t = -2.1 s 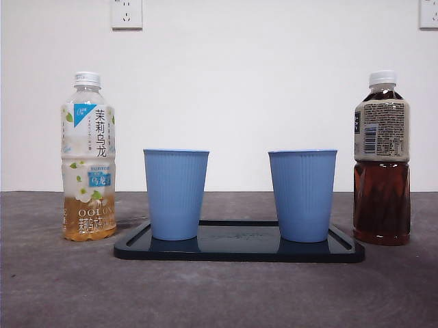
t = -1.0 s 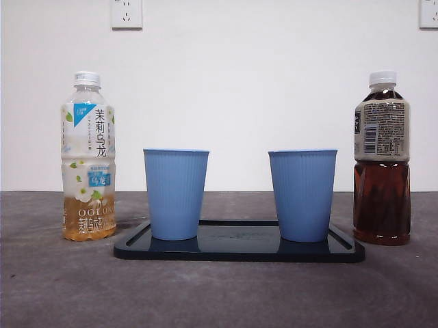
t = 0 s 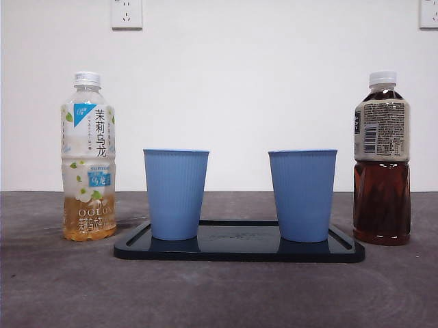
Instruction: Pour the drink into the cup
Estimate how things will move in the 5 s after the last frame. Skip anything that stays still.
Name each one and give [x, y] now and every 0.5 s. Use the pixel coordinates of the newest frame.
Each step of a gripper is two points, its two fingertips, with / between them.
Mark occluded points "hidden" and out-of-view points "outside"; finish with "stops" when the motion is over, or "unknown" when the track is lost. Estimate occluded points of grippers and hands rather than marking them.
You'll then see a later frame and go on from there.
dark tea bottle with beige label: [382, 161] [382, 161] [382, 161] [382, 161] [382, 161] [382, 161] [383, 161] [386, 161] [396, 128] [405, 84] [402, 89]
right gripper: outside outside outside [410, 87]/[437, 107] [381, 161]/[433, 175] [360, 172]/[419, 184] [351, 178]/[405, 185] [358, 182]/[400, 184] [384, 153]/[411, 141] [414, 114]/[419, 82] [427, 114]/[419, 75]

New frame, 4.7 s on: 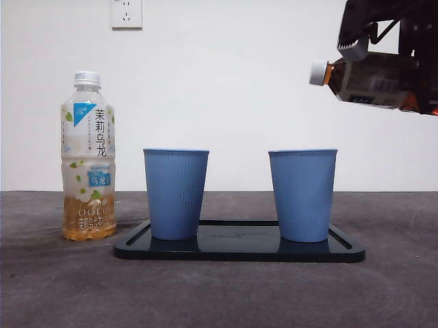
dark tea bottle with beige label: [402, 83] [402, 93] [399, 94] [392, 81] [392, 85] [390, 119] [377, 151] [374, 161] stops
right gripper: [422, 113]/[420, 74] [431, 114]/[419, 77] [428, 115]/[415, 78] [408, 108]/[411, 73] [387, 114]/[413, 91] [364, 144]/[410, 141] [350, 172]/[395, 174] [346, 182]/[395, 184] [344, 180]/[398, 182] [372, 170]/[424, 176] outside

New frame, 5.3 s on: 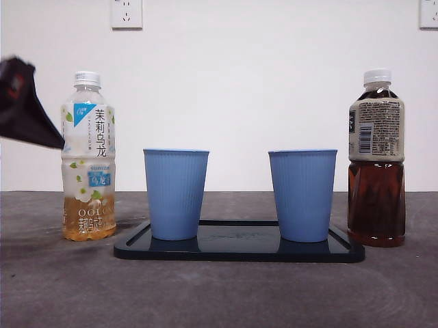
jasmine oolong bottle with white label: [88, 159] [88, 159] [88, 159] [82, 159] [73, 142] [64, 103] [64, 107] [76, 98] stops
left gripper: [64, 145]/[0, 152] [94, 171]/[34, 177] [111, 181]/[56, 186] [114, 178]/[66, 180] [90, 168]/[57, 159] [57, 137]/[49, 114] [44, 136]/[42, 99] [57, 125]/[59, 84] [59, 123]/[61, 82] [57, 126]/[60, 84] [61, 127]/[61, 85]
right gripper: outside outside outside outside outside [422, 16]/[437, 27] [407, 8]/[437, 19] [404, 3]/[437, 13] [405, 0]/[437, 9] stops

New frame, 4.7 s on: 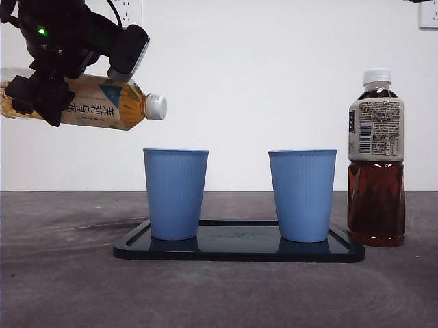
jasmine oolong bottle with white label: [77, 98] [81, 99] [82, 72] [78, 88] [81, 119] [90, 146] [95, 157] stops
left gripper: [57, 126]/[60, 84] [64, 127]/[62, 86] [95, 102]/[58, 79] [105, 115]/[58, 108] [111, 142]/[63, 144] [120, 167]/[72, 170] [123, 176]/[78, 180] [128, 184]/[76, 187] [127, 188]/[71, 192] [110, 167]/[53, 171] [77, 100]/[25, 123]
right gripper: [405, 0]/[437, 9] [405, 0]/[437, 9] [405, 0]/[437, 9] [404, 0]/[437, 10] [403, 3]/[437, 13] [404, 4]/[437, 14] [404, 4]/[437, 14] [404, 4]/[437, 14] [401, 2]/[437, 13] [402, 27]/[437, 38] [396, 29]/[437, 41]

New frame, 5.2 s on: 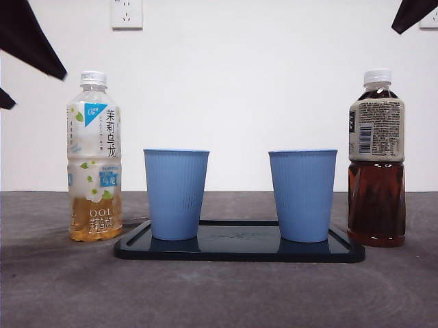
left gripper: [65, 76]/[14, 105] [20, 40]/[0, 69] [5, 53]/[0, 81] outside outside outside outside outside outside outside outside
right gripper: [394, 29]/[437, 42] [405, 55]/[433, 67] [420, 63]/[437, 75] [420, 63]/[437, 75] [420, 63]/[437, 75] [420, 63]/[437, 75] [420, 63]/[437, 75] outside outside outside outside

